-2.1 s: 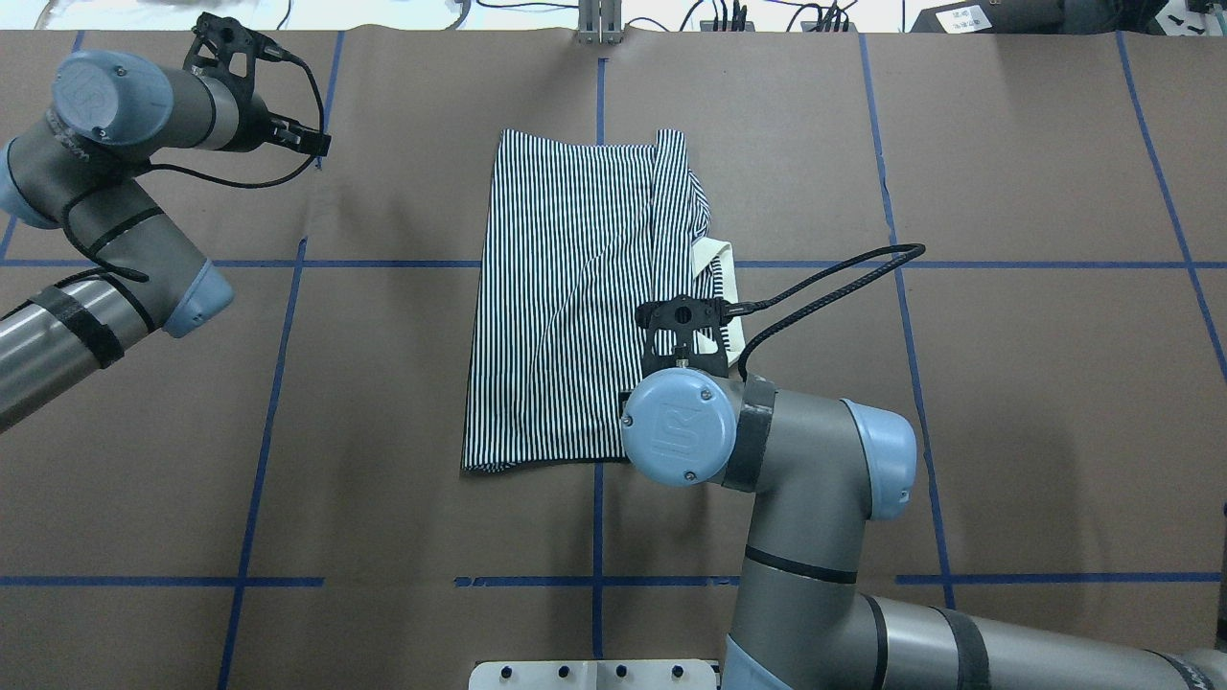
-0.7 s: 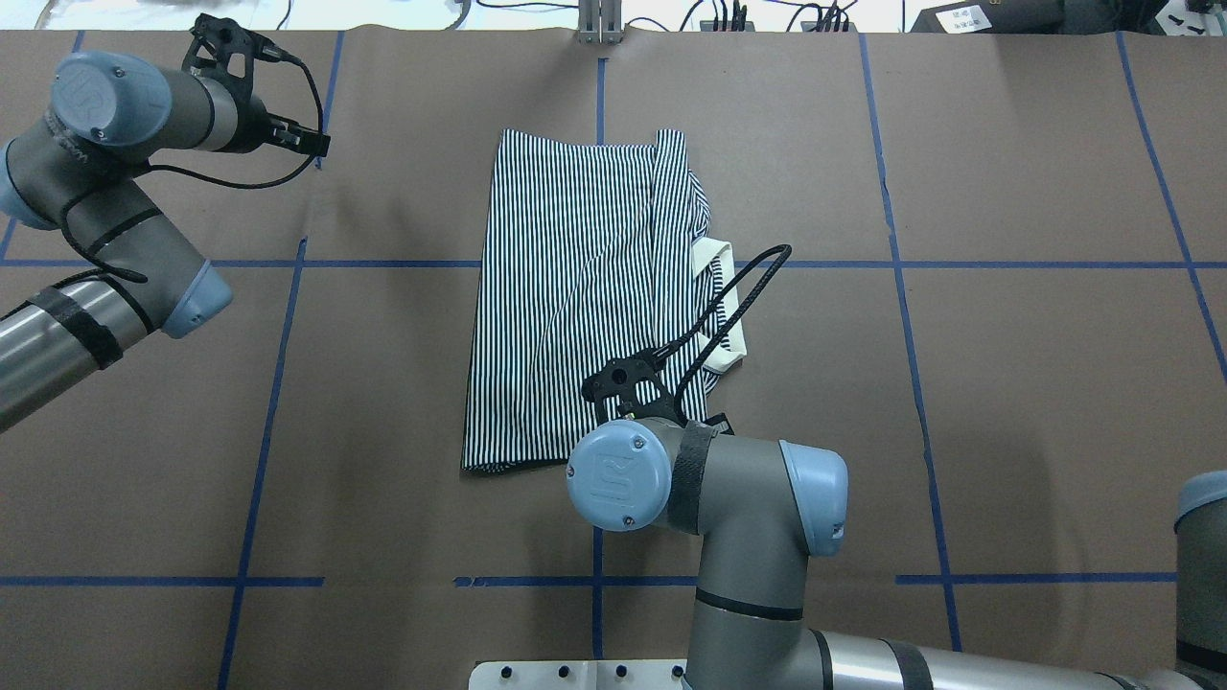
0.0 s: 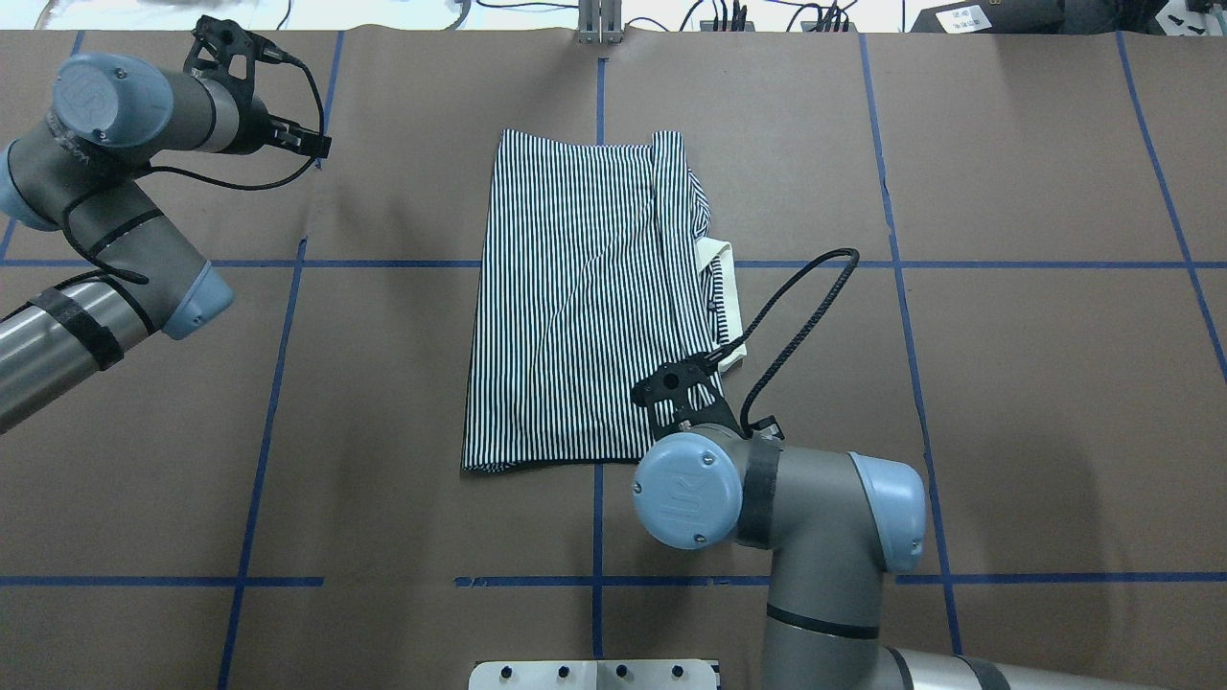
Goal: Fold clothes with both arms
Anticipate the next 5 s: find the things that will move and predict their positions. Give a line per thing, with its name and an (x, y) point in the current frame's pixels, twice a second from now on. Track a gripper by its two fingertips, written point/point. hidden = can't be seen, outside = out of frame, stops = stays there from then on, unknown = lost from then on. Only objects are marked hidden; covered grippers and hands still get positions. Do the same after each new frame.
black-and-white striped shirt: (594, 307) (606, 320) (608, 322) (608, 322) (608, 322) (612, 321) stops
robot's left gripper: (266, 120)/(327, 144) (266, 120)/(327, 144) (269, 121)/(329, 145) (274, 127)/(333, 150) (274, 129)/(334, 152) (279, 134)/(338, 157) (282, 137)/(341, 160) (283, 137)/(341, 160) (286, 139)/(344, 161) stops
robot's right gripper: (726, 443)/(727, 443) (748, 468)/(766, 461) (711, 403)/(779, 381) (692, 364)/(759, 344) (704, 371)/(770, 350) (736, 348)/(801, 324) (793, 342)/(859, 315) (770, 321)/(839, 297) (676, 281)/(743, 264) (683, 266)/(747, 246) (723, 247)/(785, 223)

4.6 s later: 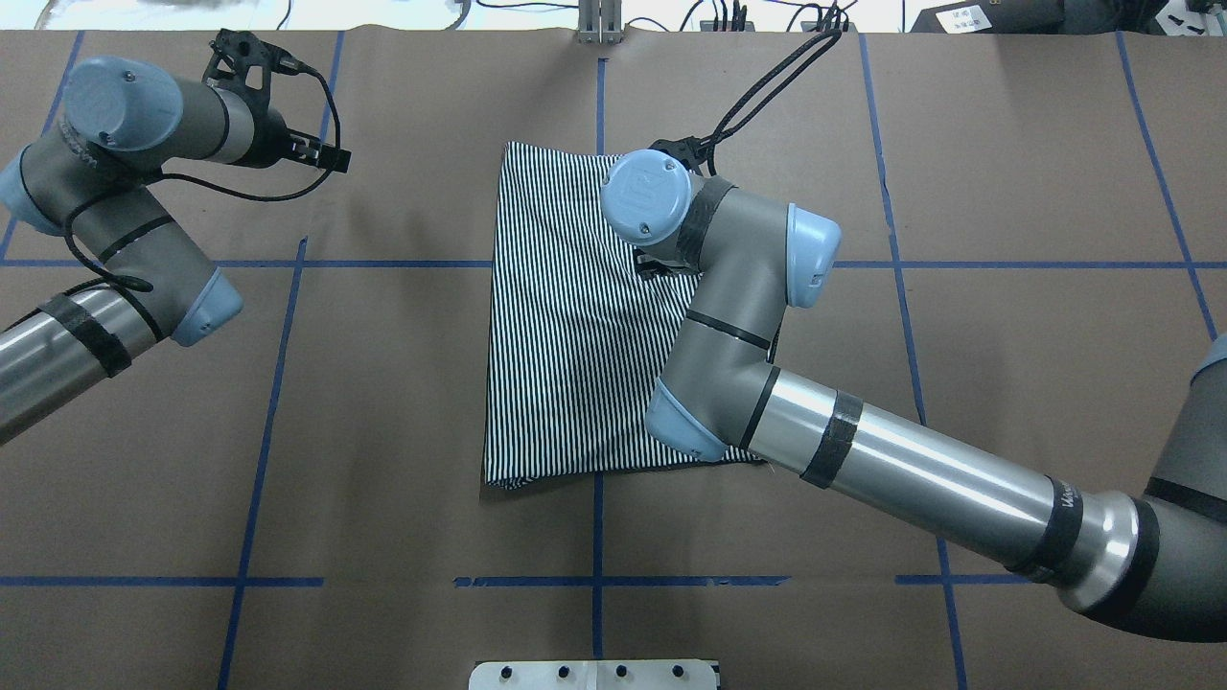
black-and-white striped shirt: (619, 318) (619, 318) (619, 318) (619, 318) (619, 318) (619, 318) (632, 315) (660, 305) (698, 291) stops
robot's right gripper: (692, 263)/(755, 241) (740, 241)/(802, 216) (780, 226)/(843, 199) (685, 240)/(752, 226) (680, 261)/(744, 244) (693, 262)/(756, 240) (715, 258)/(777, 236) (788, 235)/(850, 208) (826, 214)/(891, 188) (843, 208)/(908, 186) (745, 188)/(811, 175)

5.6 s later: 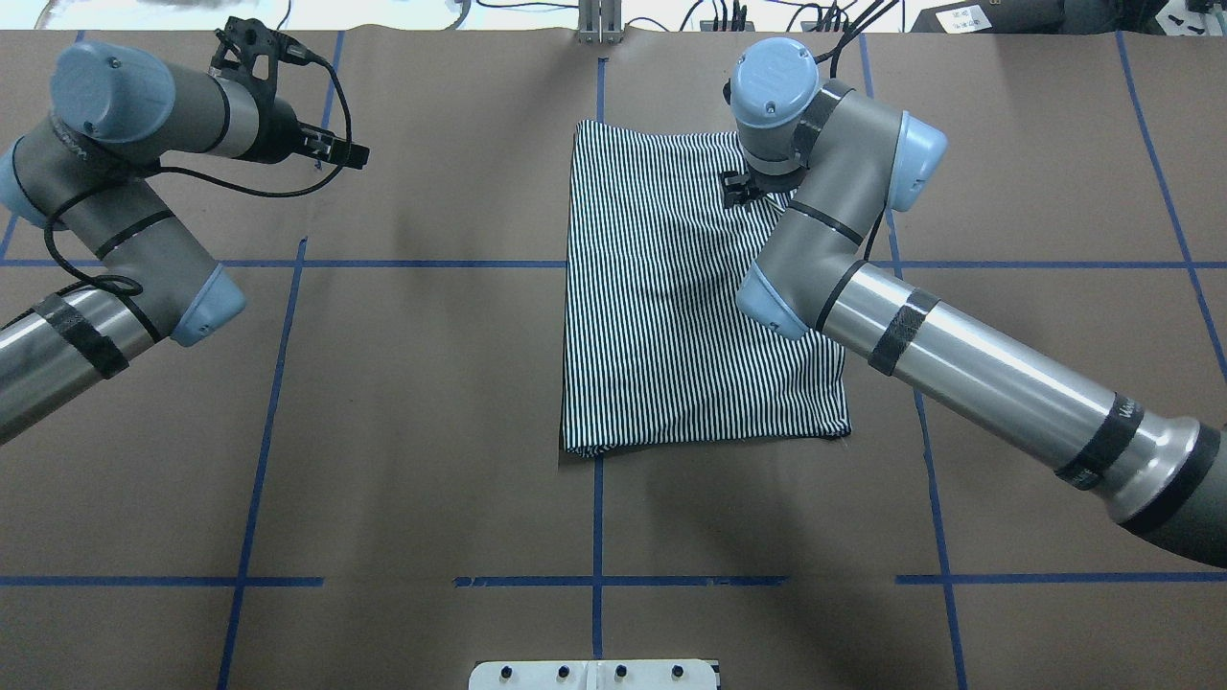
robot's left gripper: (309, 134)/(367, 156) (310, 135)/(368, 157) (317, 132)/(376, 153) (402, 219)/(465, 222) (495, 370)/(561, 357) (527, 429)/(583, 406) (555, 436)/(592, 417) (564, 434)/(598, 417) (561, 435)/(595, 418) (564, 436)/(598, 419) (574, 429)/(585, 423)
robot's right gripper: (757, 208)/(820, 188) (813, 196)/(875, 169) (874, 176)/(937, 146) (863, 196)/(930, 183) (871, 267)/(943, 281) (823, 296)/(883, 331) (812, 300)/(869, 339) stops

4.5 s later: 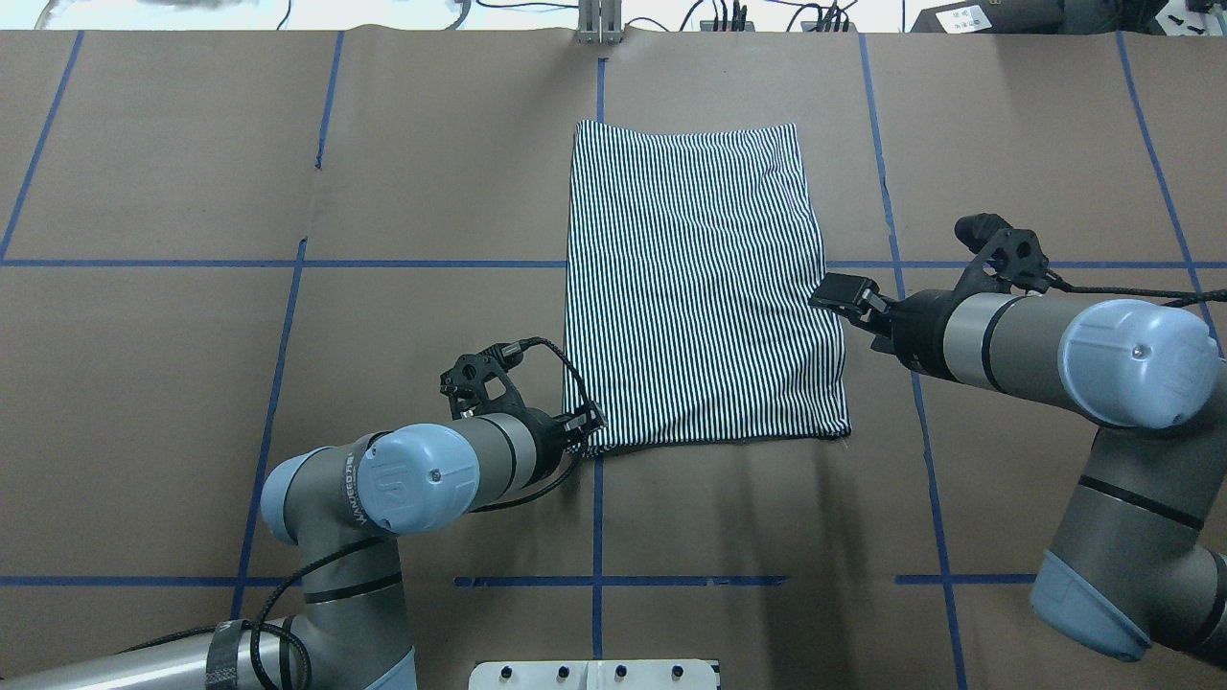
robot's left gripper: (564, 436)/(598, 419) (573, 429)/(587, 423) (579, 426)/(580, 425) (581, 413)/(582, 413) (578, 402)/(579, 401) stops
robot's right gripper: (814, 298)/(871, 338) (813, 298)/(871, 338) (805, 311)/(860, 349) (762, 336)/(814, 370) (760, 352)/(809, 381) (762, 374)/(808, 400) (763, 383)/(806, 407) (767, 389)/(804, 409) (772, 395)/(797, 408) (774, 396)/(792, 406) (773, 396)/(775, 397)

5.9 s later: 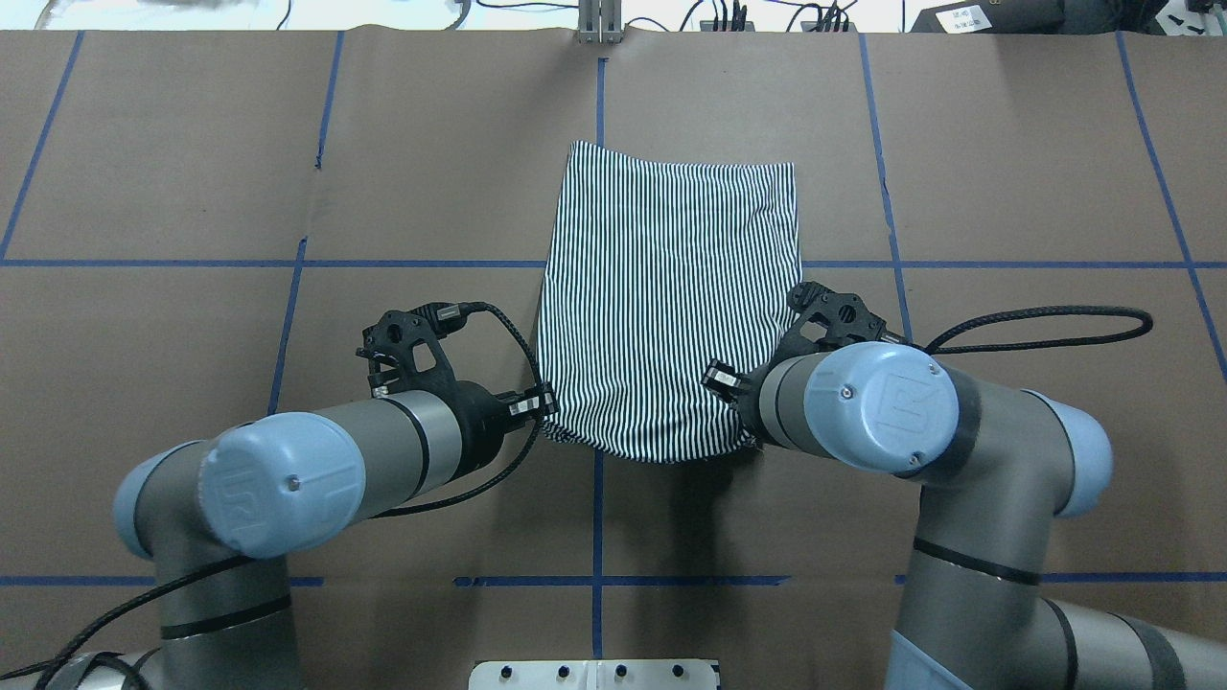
black-and-white striped shirt: (669, 307) (666, 364) (665, 380) (665, 369) (670, 357) (673, 349) stops
robot's left gripper: (541, 399)/(542, 399) (505, 424)/(507, 424) (542, 336)/(544, 336) (572, 277)/(574, 277) (575, 279)/(576, 279) (567, 274)/(568, 274) (557, 260)/(558, 259) (508, 253)/(552, 250) (446, 235)/(514, 238) stops
robot's right gripper: (737, 403)/(739, 404) (746, 464)/(749, 465) (745, 416)/(747, 417) (737, 337)/(739, 338) (731, 299)/(733, 300) (740, 288)/(742, 288) (745, 284)/(746, 285) (725, 276)/(765, 288) (677, 296)/(747, 307) (673, 335)/(743, 332) (680, 349)/(749, 342)

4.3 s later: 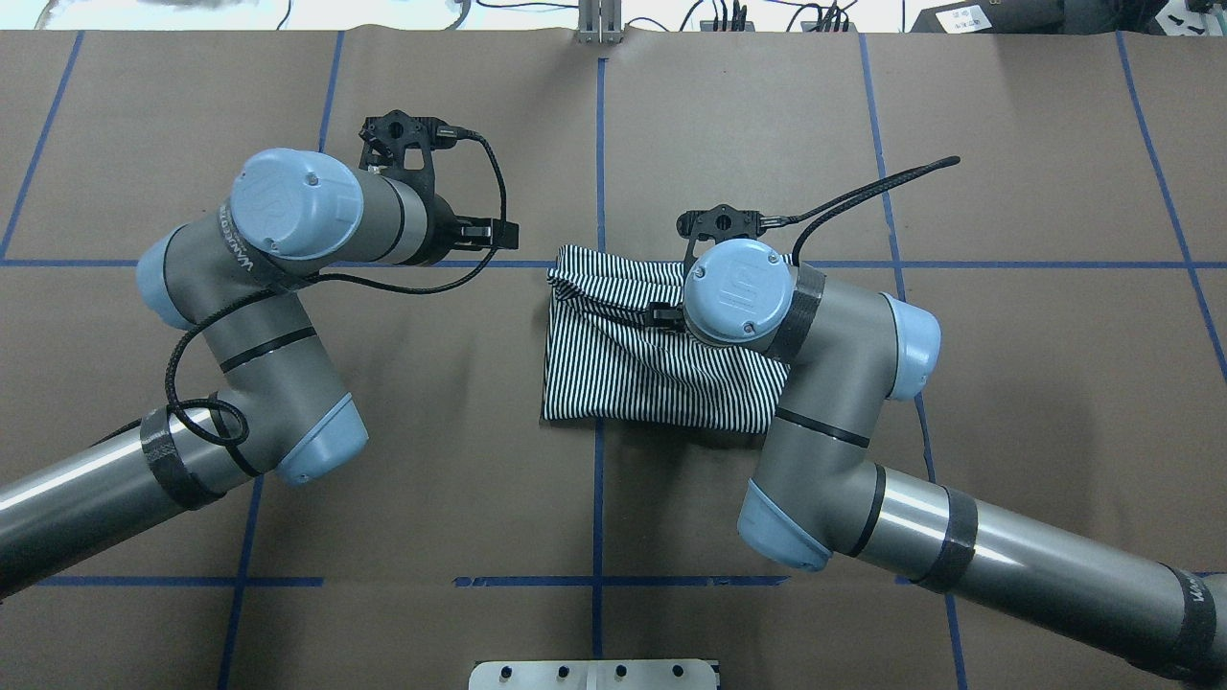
black-and-white striped shirt: (673, 343) (673, 343) (673, 343) (695, 314) (706, 301) stops
robot's left gripper: (440, 236)/(508, 239) (438, 238)/(506, 241) (439, 239)/(507, 241) (440, 238)/(507, 240) (437, 240)/(504, 242) (466, 253)/(533, 250) (545, 271)/(611, 261) (582, 281)/(647, 270) (558, 249)/(621, 238) (523, 176)/(586, 162) (485, 171)/(556, 167)
robot's right gripper: (672, 324)/(742, 324) (677, 350)/(746, 344) (692, 328)/(760, 320) (743, 243)/(809, 232) (793, 188)/(859, 171) (770, 178)/(836, 164) (773, 176)/(840, 163) (785, 178)/(853, 165) (791, 174)/(858, 161) (792, 173)/(859, 161) (824, 167)/(894, 159)

